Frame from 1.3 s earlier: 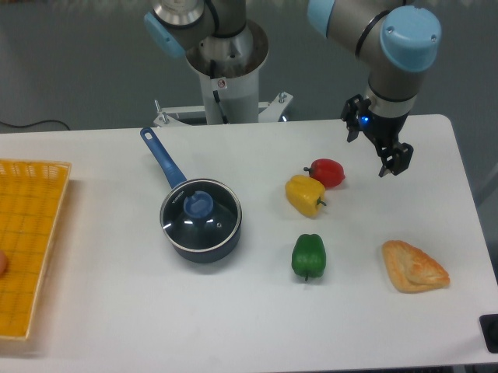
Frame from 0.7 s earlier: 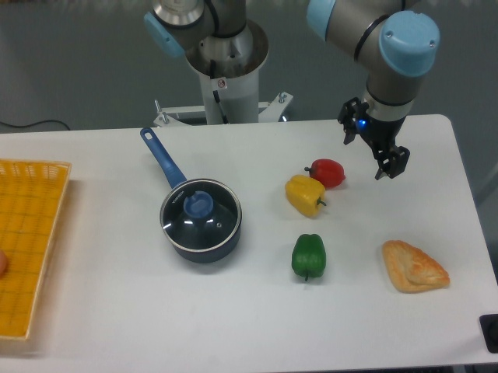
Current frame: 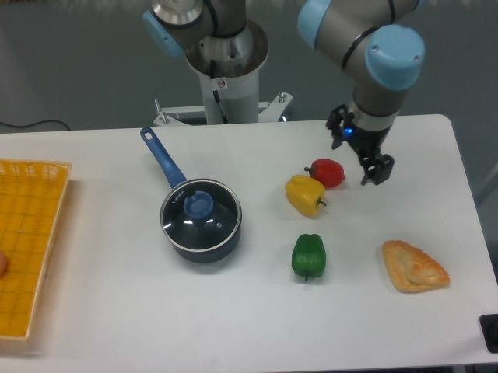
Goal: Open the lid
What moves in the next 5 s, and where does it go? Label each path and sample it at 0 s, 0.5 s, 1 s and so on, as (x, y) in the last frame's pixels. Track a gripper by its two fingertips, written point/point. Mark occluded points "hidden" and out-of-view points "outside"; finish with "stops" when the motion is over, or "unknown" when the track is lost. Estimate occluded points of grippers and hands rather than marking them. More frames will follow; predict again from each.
gripper: (367, 180)/(339, 147) (304, 201)/(280, 167) (260, 196)/(240, 162) (240, 184)/(205, 162) (228, 184)/(186, 174) (226, 193)/(182, 196) (224, 202)/(181, 209) (220, 203)/(178, 210) (220, 204)/(179, 211) (219, 206)/(179, 210) (214, 208)/(185, 210)

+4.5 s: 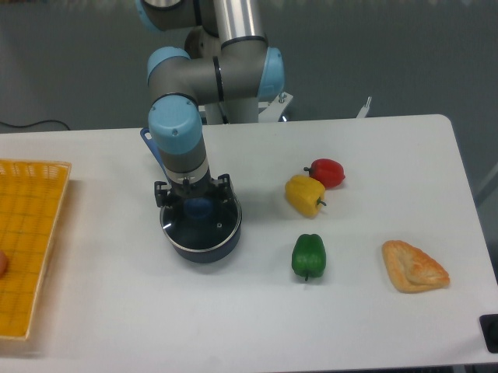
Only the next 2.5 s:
glass pot lid with blue knob: (201, 214) (200, 215) (200, 216) (202, 217) (211, 215) (222, 213)
gripper: (219, 206)/(179, 210) (214, 208)/(185, 210) (214, 209)/(185, 211) (217, 211)/(187, 214) (226, 205)/(195, 209) (245, 200)/(214, 203)

